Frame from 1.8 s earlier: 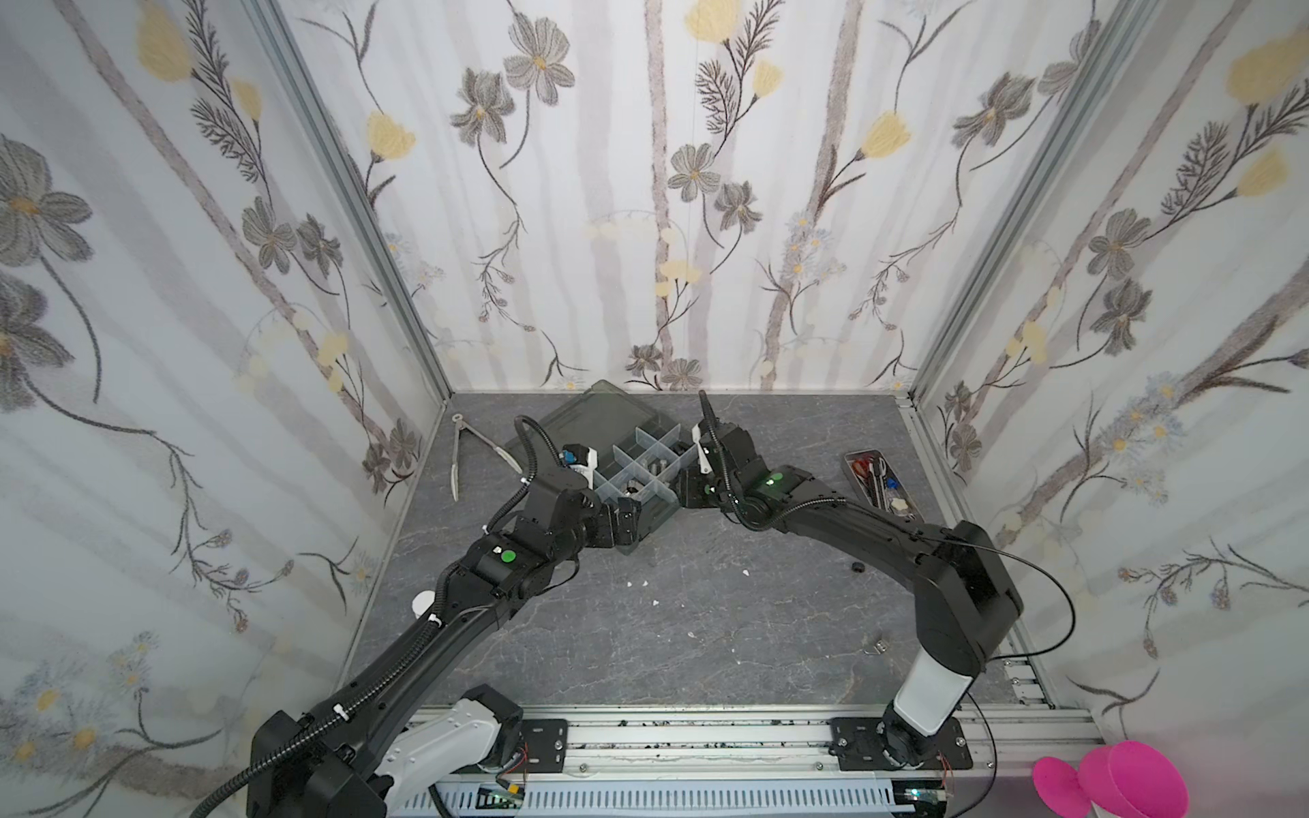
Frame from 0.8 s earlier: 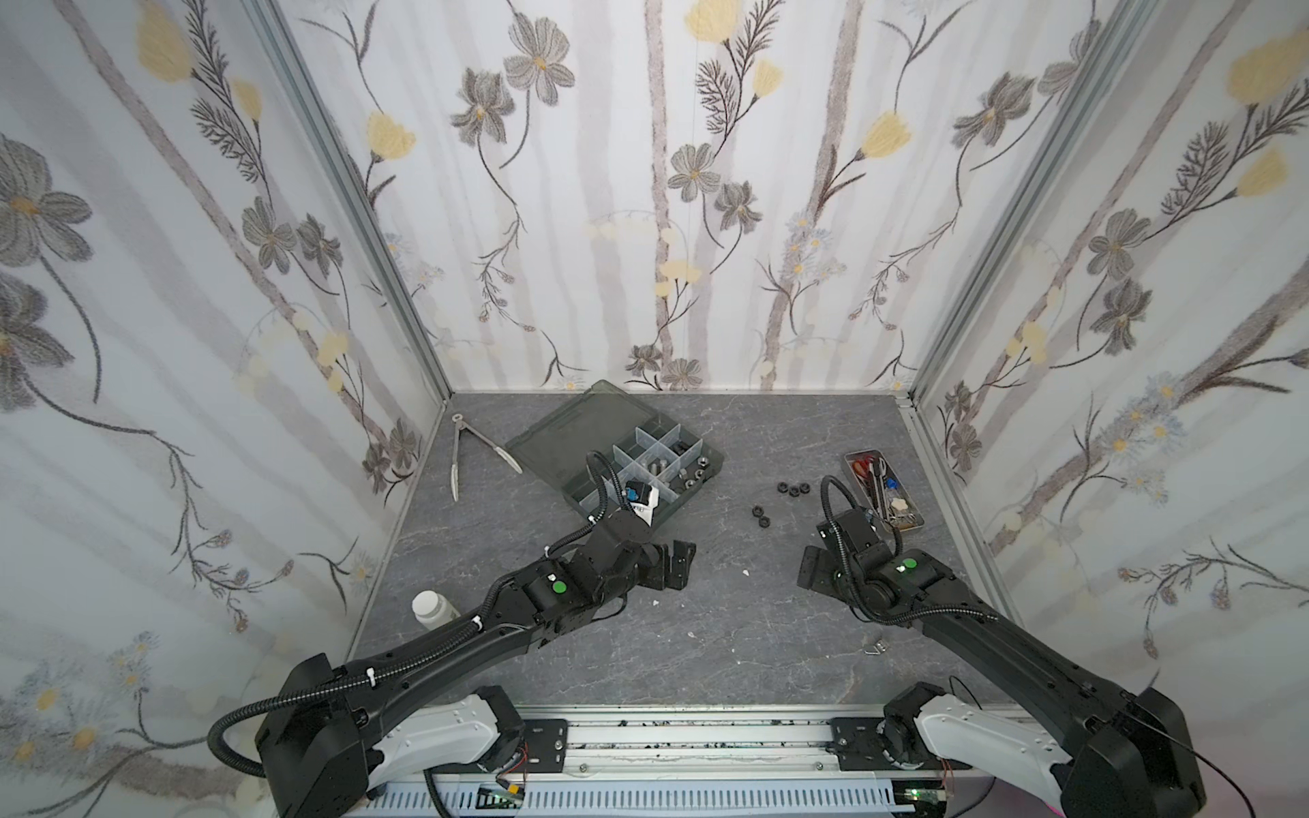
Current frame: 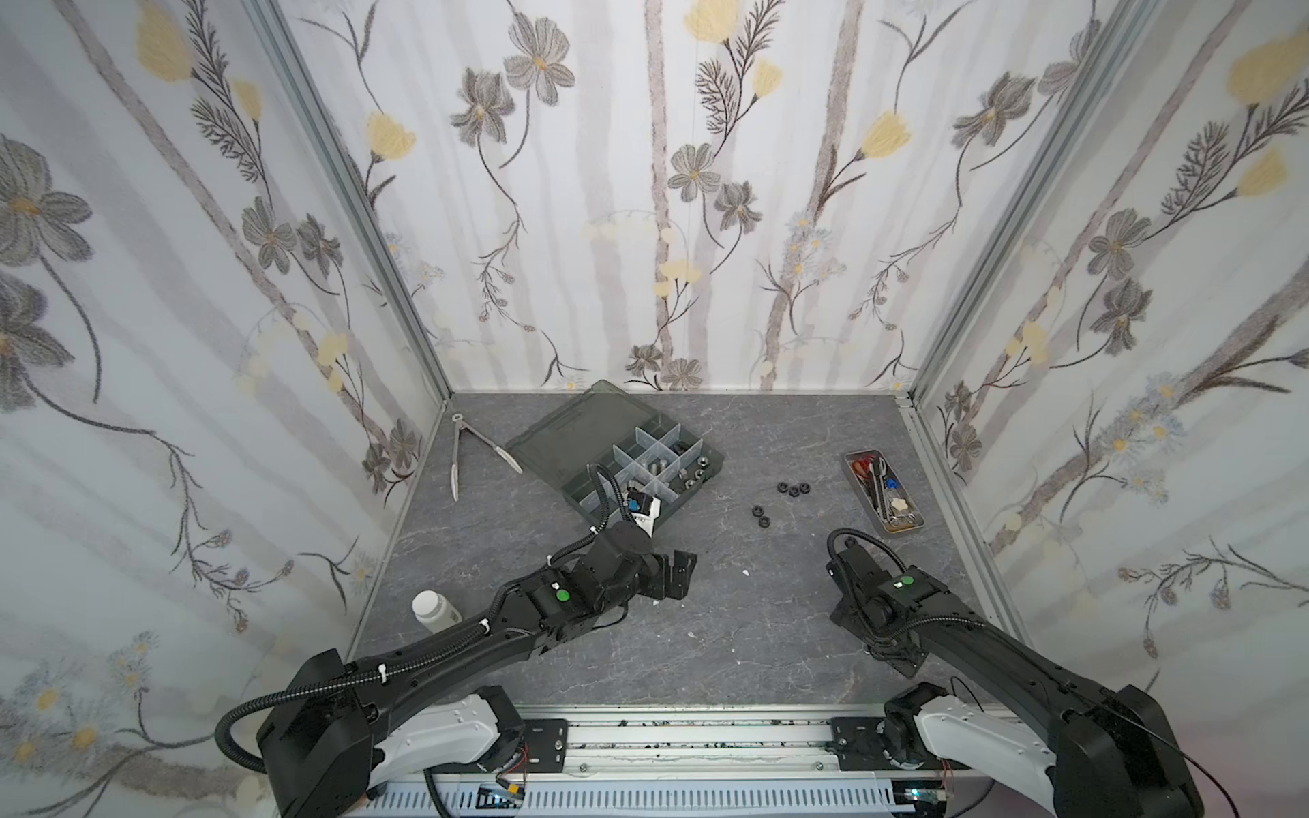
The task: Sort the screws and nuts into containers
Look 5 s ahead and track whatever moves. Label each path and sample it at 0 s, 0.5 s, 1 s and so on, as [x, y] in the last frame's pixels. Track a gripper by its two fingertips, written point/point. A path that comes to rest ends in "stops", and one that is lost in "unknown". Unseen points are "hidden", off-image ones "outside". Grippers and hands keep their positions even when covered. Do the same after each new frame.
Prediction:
robot's left gripper: [644, 548]/[694, 558] [645, 549]/[695, 559] [645, 549]/[695, 560] [646, 550]/[695, 560] [648, 546]/[698, 556] [641, 541]/[693, 551] [621, 529]/[676, 537] [591, 535]/[649, 542] [575, 528]/[634, 535] stops
robot's right gripper: [853, 620]/[903, 656] [846, 612]/[883, 642] [842, 615]/[873, 637] [845, 623]/[862, 635] [850, 623]/[856, 627] [825, 604]/[831, 607] [779, 563]/[784, 565] [705, 512]/[710, 513] [642, 475]/[647, 476] [629, 478]/[634, 478] [624, 471]/[638, 471]

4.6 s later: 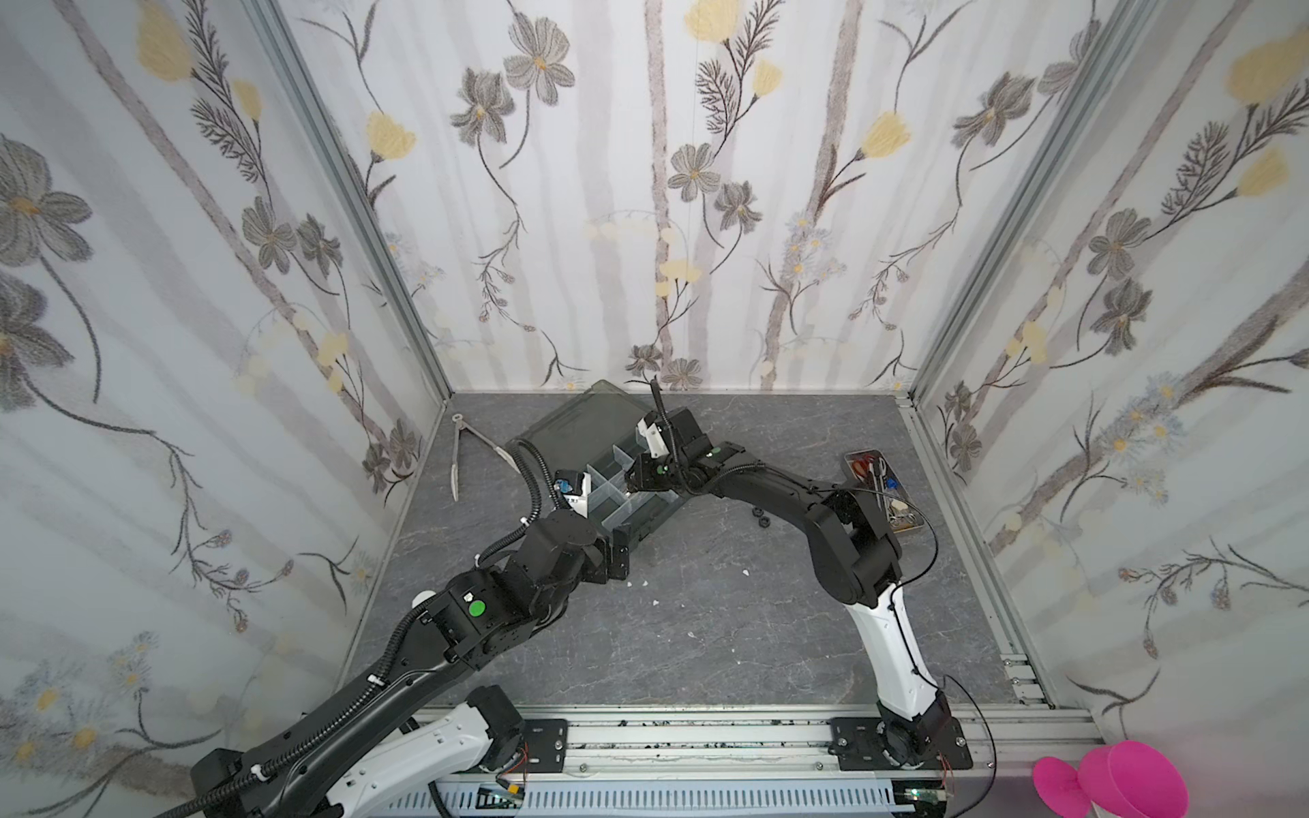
robot's left gripper: [569, 523]/[629, 530] [567, 523]/[627, 526] [575, 511]/[636, 515] [630, 490]/[680, 496] [687, 478]/[726, 485] [714, 477]/[749, 484] [718, 493]/[754, 501] [730, 496]/[766, 505] [737, 499]/[772, 508] [740, 502]/[765, 509] [736, 508]/[755, 513]
robot's right gripper: [627, 476]/[633, 476] [626, 470]/[640, 470] [675, 474]/[689, 475] [739, 496]/[755, 498] [788, 504]/[818, 508] [818, 507]/[851, 515] [819, 519]/[853, 528] [819, 519]/[854, 529] [818, 529]/[853, 539] stops

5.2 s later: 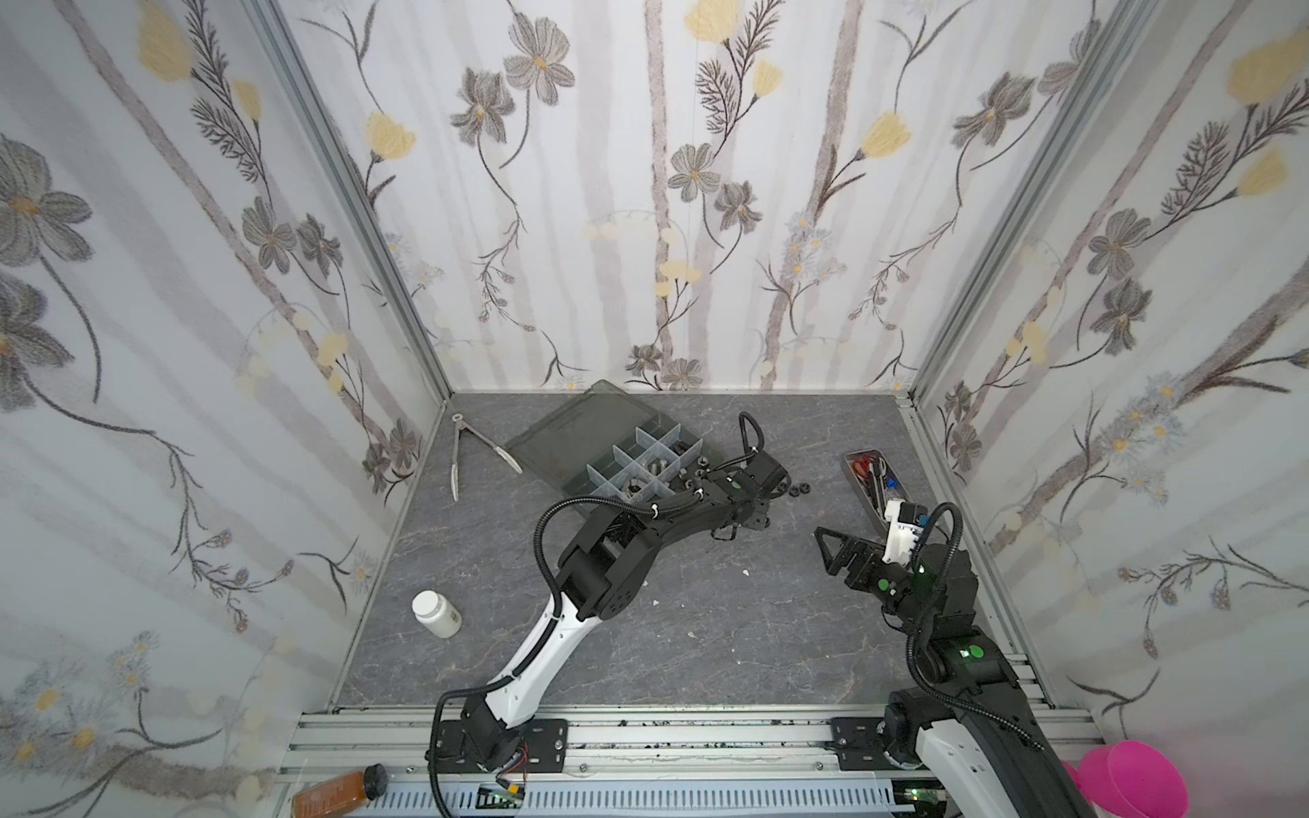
robot's left gripper: [737, 508]/[755, 513] [746, 510]/[756, 513] [745, 509]/[753, 512] [723, 505]/[732, 507] [679, 510]/[688, 511] [643, 509]/[652, 509] [633, 506]/[651, 505] [622, 478]/[655, 476] [585, 475]/[638, 473] [563, 477]/[621, 477] [553, 489]/[611, 490]
robot's right gripper: [817, 531]/[851, 540] [817, 530]/[851, 539] [820, 529]/[853, 538] [814, 535]/[847, 546] [807, 539]/[837, 550] [804, 534]/[830, 550] [793, 531]/[815, 542] [783, 524]/[809, 529] [773, 518]/[796, 520] [756, 517]/[781, 518] [754, 522]/[776, 523]

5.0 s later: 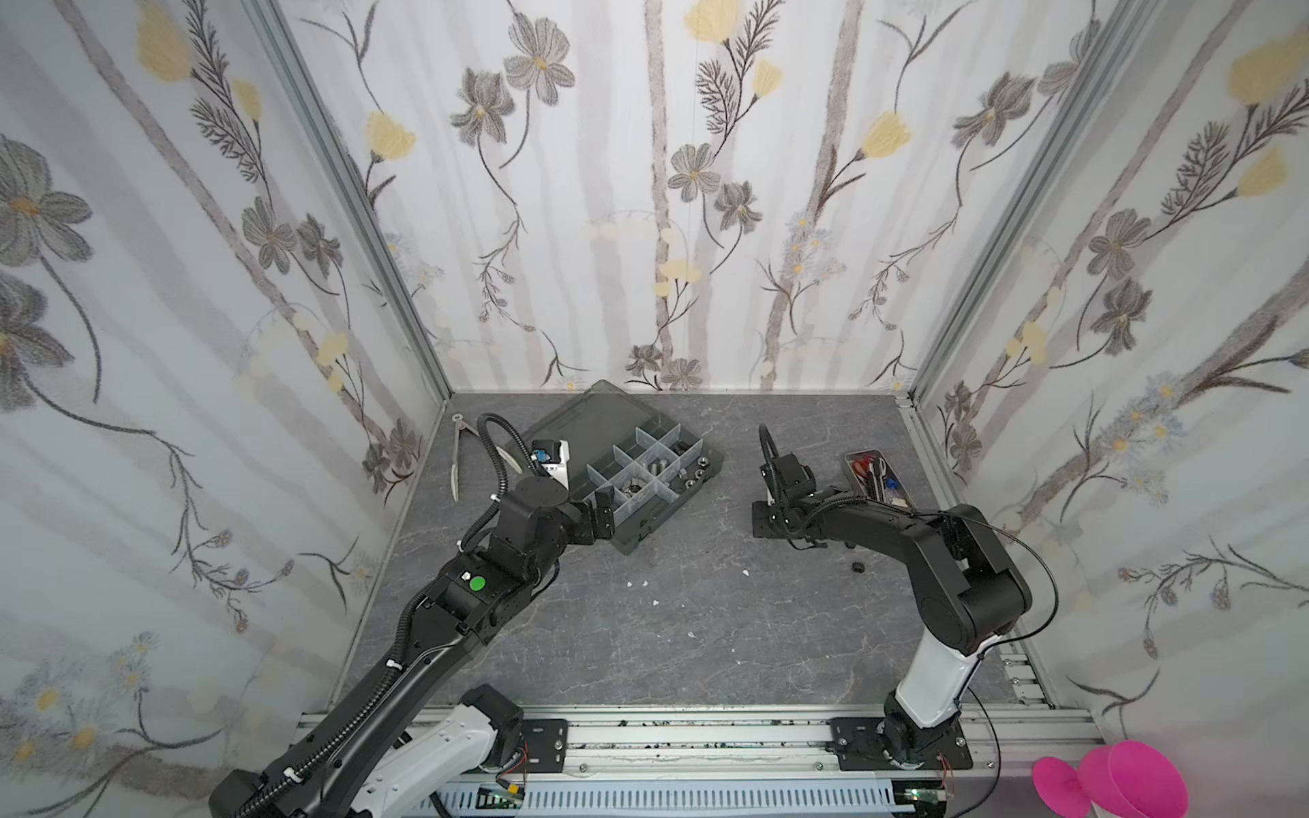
robot's left gripper: [553, 489]/[611, 490] [547, 488]/[605, 487] [545, 488]/[602, 486] [543, 489]/[601, 487] [535, 488]/[593, 484] [537, 488]/[594, 484] [553, 478]/[607, 475] [611, 469]/[662, 474] [675, 459]/[719, 468] [725, 460]/[759, 469] [742, 468]/[772, 476]
robot's right gripper: [754, 522]/[776, 523] [759, 519]/[771, 520] [758, 515]/[764, 515] [704, 489]/[710, 488] [658, 493]/[664, 491] [649, 496]/[655, 495] [649, 492]/[664, 489] [710, 497]/[725, 496] [779, 506]/[794, 509] [819, 510]/[833, 515] [823, 513]/[836, 519]

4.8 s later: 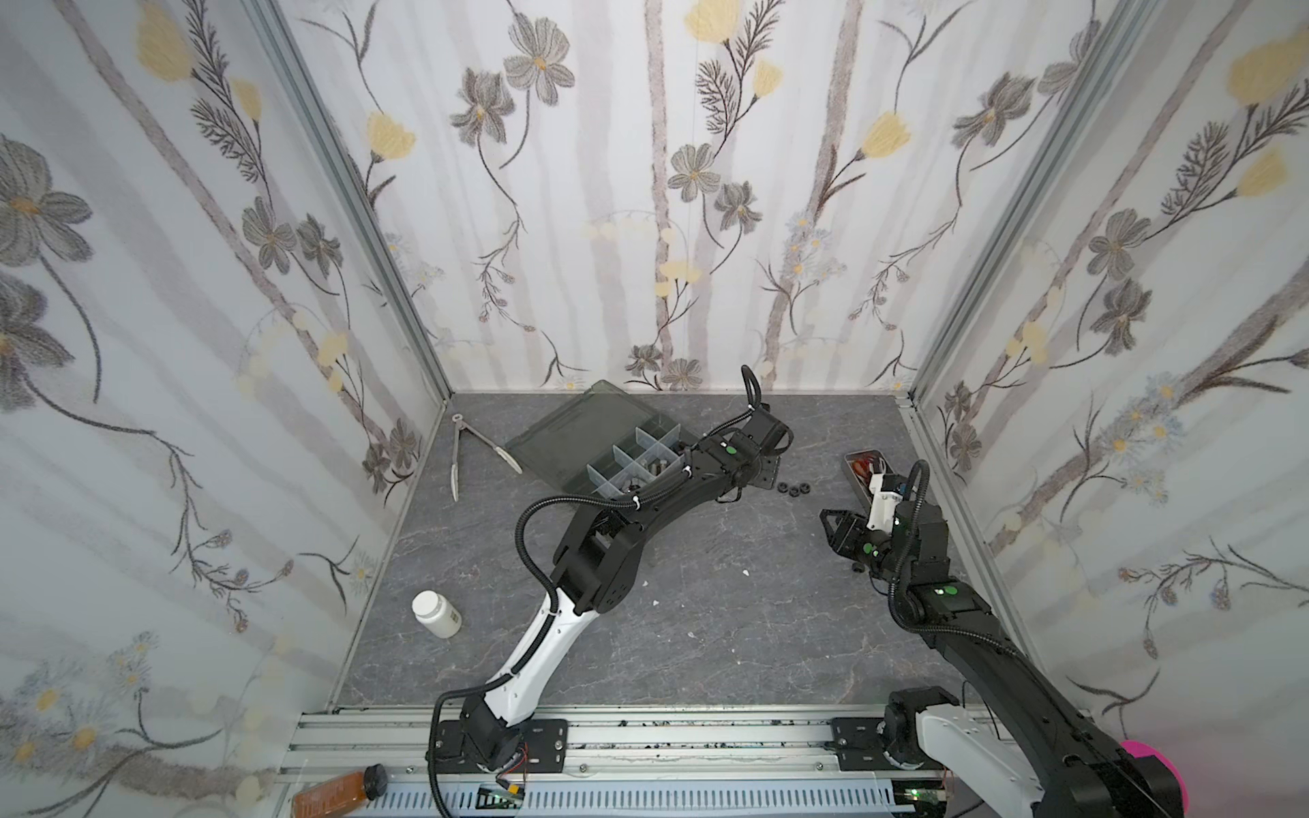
robot's left gripper: [740, 461]/[771, 468] [752, 469]/[786, 478] [759, 477]/[794, 486] [760, 476]/[790, 484] [764, 476]/[783, 481] [756, 474]/[777, 479] [748, 474]/[773, 478] stops

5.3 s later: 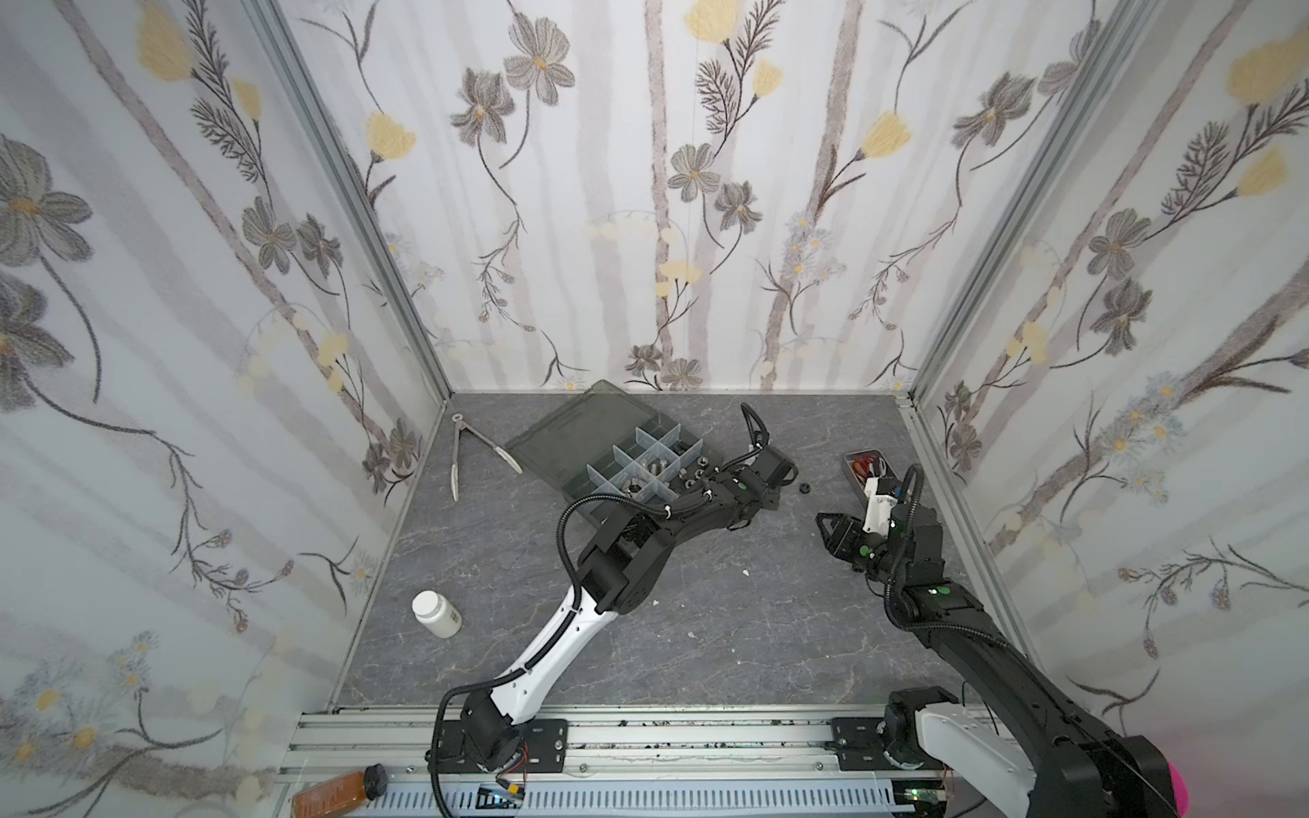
robot's left gripper: [751, 483]/[766, 486] [752, 484]/[762, 486] [749, 478]/[759, 479] [712, 480]/[723, 481] [659, 495]/[670, 495] [637, 502]/[648, 501] [629, 490]/[657, 487] [614, 474]/[656, 470] [575, 472]/[632, 472] [550, 484]/[609, 488] [542, 488]/[602, 491]
robot's right gripper: [817, 517]/[831, 522] [817, 517]/[831, 522] [819, 515]/[832, 520] [810, 522]/[823, 528] [784, 527]/[797, 532] [772, 526]/[786, 531] [772, 519]/[785, 523] [770, 500]/[785, 503] [764, 489]/[782, 493] stops

